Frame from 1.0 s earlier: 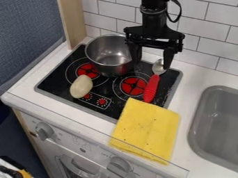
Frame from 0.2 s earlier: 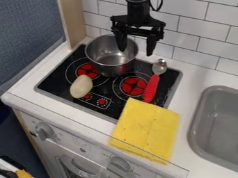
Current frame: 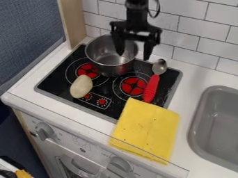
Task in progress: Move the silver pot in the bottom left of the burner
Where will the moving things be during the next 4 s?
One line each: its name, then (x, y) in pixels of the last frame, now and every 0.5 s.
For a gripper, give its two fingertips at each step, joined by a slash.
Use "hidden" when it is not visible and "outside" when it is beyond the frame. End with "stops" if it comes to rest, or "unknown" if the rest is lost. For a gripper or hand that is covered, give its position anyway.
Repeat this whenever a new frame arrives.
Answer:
silver pot: (112, 55) (112, 56) (110, 58) (103, 45) (77, 45) (48, 61) (43, 67) (44, 71) (45, 74)
black robot gripper: (120, 55)/(145, 61) (127, 62)/(141, 67) (132, 63)/(138, 66) (121, 41)/(125, 43) (93, 37)/(98, 40) (64, 52)/(70, 54) (61, 58)/(71, 59) (64, 61)/(80, 62) (65, 64)/(86, 64)

